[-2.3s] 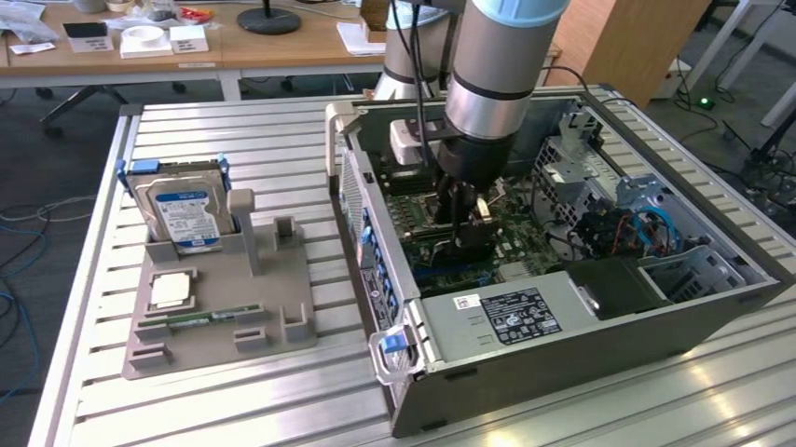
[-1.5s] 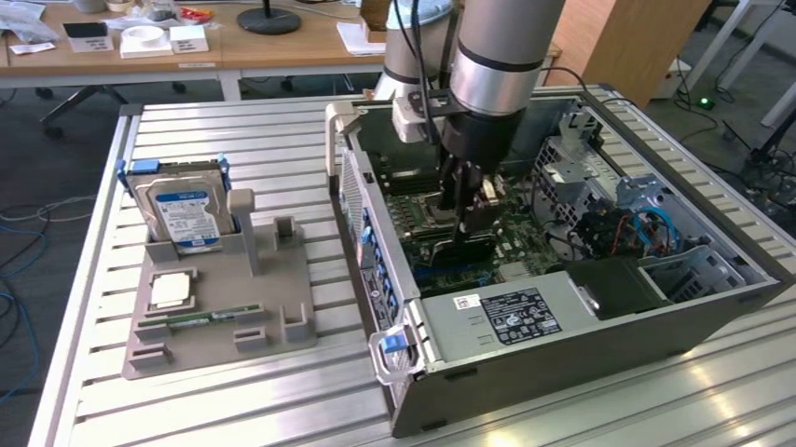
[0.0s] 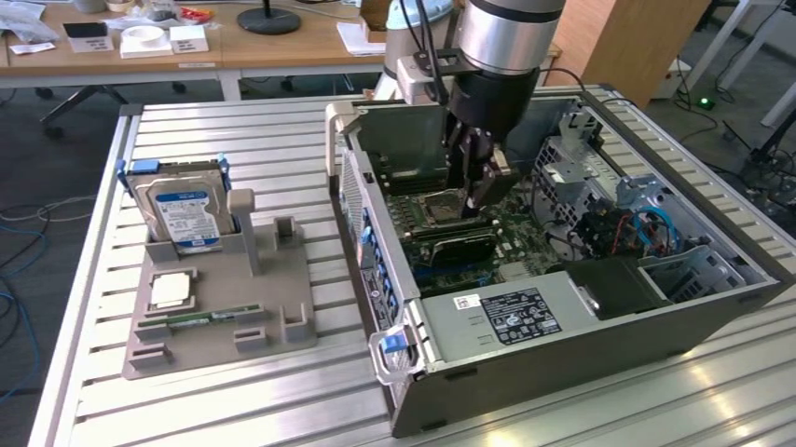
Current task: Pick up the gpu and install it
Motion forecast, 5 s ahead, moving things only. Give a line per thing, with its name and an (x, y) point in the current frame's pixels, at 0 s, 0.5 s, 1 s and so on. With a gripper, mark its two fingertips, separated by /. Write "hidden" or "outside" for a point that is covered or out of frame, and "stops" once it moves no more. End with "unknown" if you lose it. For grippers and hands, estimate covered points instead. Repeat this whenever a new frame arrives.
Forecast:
gripper: (452, 188)/(465, 216) (452, 188)/(465, 216) (452, 188)/(465, 216) (452, 190)/(464, 216) (455, 198)/(460, 209) (457, 202)/(458, 205) (458, 203)/(458, 204) stops

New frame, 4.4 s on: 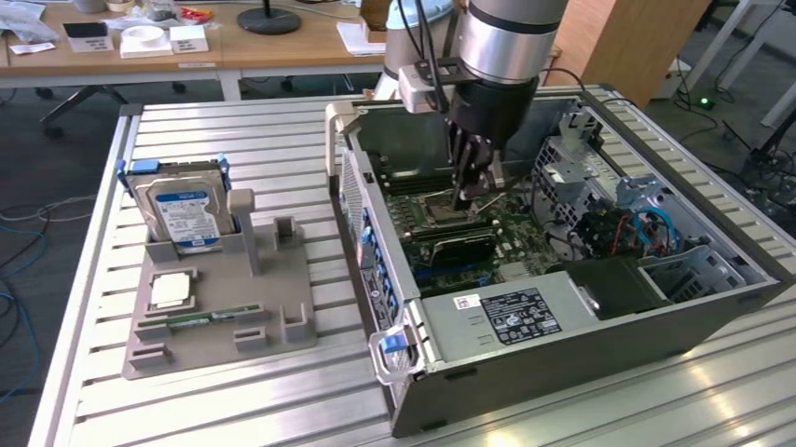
gripper: (458, 208)/(458, 208) (460, 208)/(460, 208) (459, 212)/(459, 213) (458, 216)/(458, 217) (458, 217)/(458, 218) (458, 220)/(458, 220) (456, 225)/(456, 225) (455, 229)/(455, 229) stops

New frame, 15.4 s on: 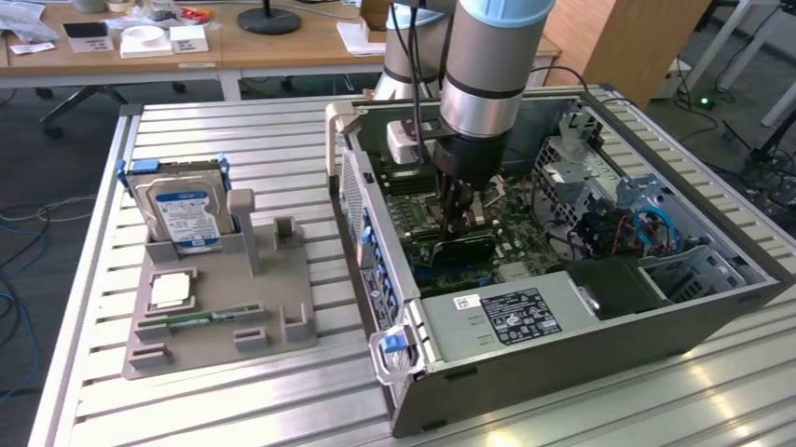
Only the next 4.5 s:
gripper: (447, 238)/(447, 238) (447, 238)/(447, 238) (447, 237)/(448, 237) (448, 234)/(448, 234) (450, 228)/(450, 229) (453, 219)/(453, 220) (456, 209)/(456, 209) (458, 199)/(459, 200) stops

